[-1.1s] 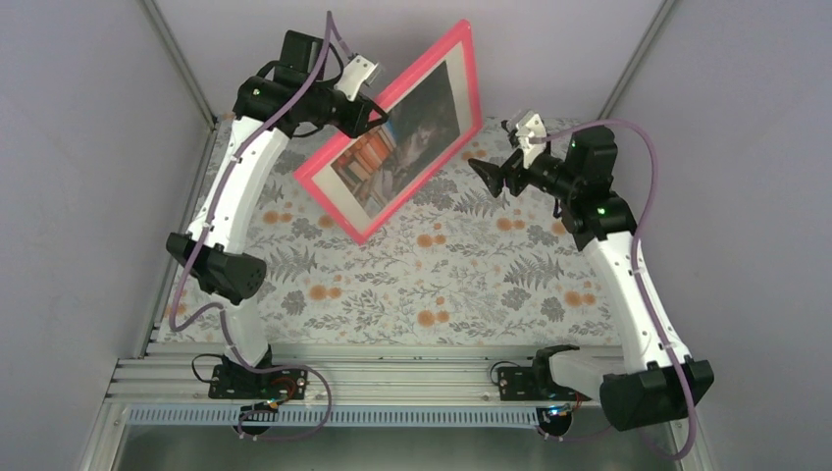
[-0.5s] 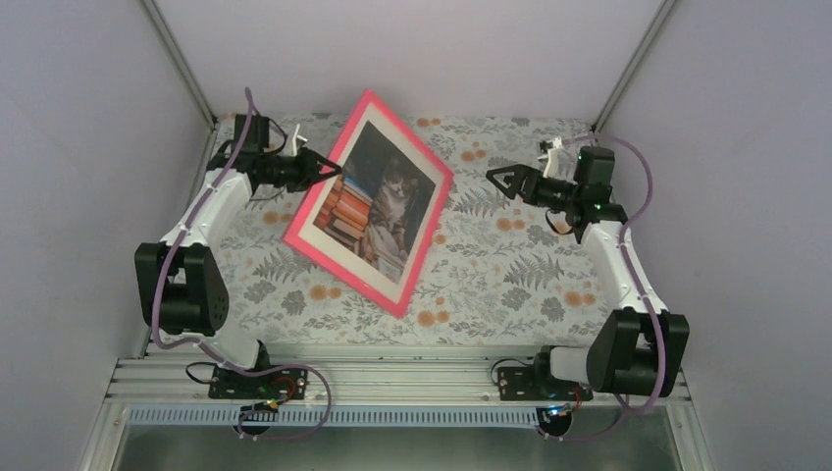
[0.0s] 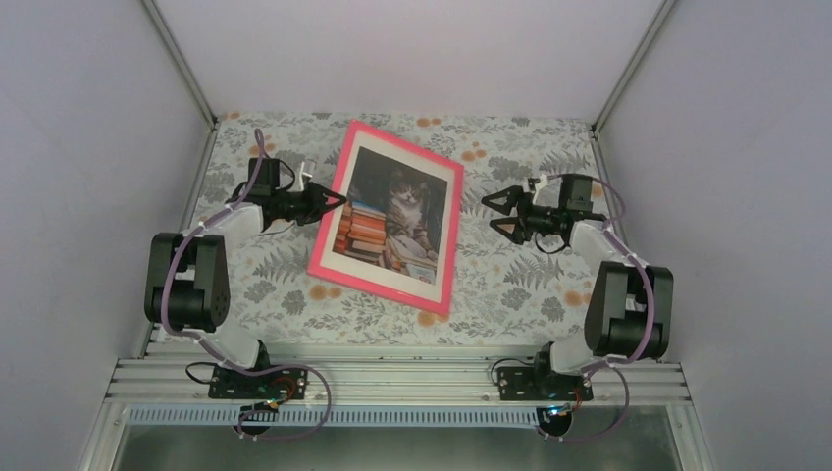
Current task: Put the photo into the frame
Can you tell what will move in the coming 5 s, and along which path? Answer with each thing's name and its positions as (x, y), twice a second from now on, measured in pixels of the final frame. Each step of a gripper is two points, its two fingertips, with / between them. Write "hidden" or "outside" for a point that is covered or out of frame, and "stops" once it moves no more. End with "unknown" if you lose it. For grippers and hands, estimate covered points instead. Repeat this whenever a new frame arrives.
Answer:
pink picture frame with cat photo: (393, 217) (406, 232) (413, 239) (413, 239) (412, 240) (405, 238) (400, 240) (399, 242) (403, 243) stops
robot's left gripper: (341, 205)/(344, 202) (354, 228)/(362, 223) (348, 239)/(359, 238) (349, 237)/(357, 237) (348, 239)/(356, 239) (340, 234)/(347, 233) (334, 245)/(343, 244) (326, 244)/(338, 244) (339, 244)/(346, 244) (339, 243)/(352, 243) (302, 180)/(333, 185)
robot's right gripper: (483, 200)/(491, 223) (475, 221)/(485, 241) (473, 234)/(481, 242) (476, 238)/(480, 242) (478, 238)/(480, 240) (470, 236)/(471, 237) (465, 235)/(466, 236) (467, 235)/(469, 236) (475, 240)/(480, 242) (479, 237)/(492, 241) (482, 211)/(511, 216)

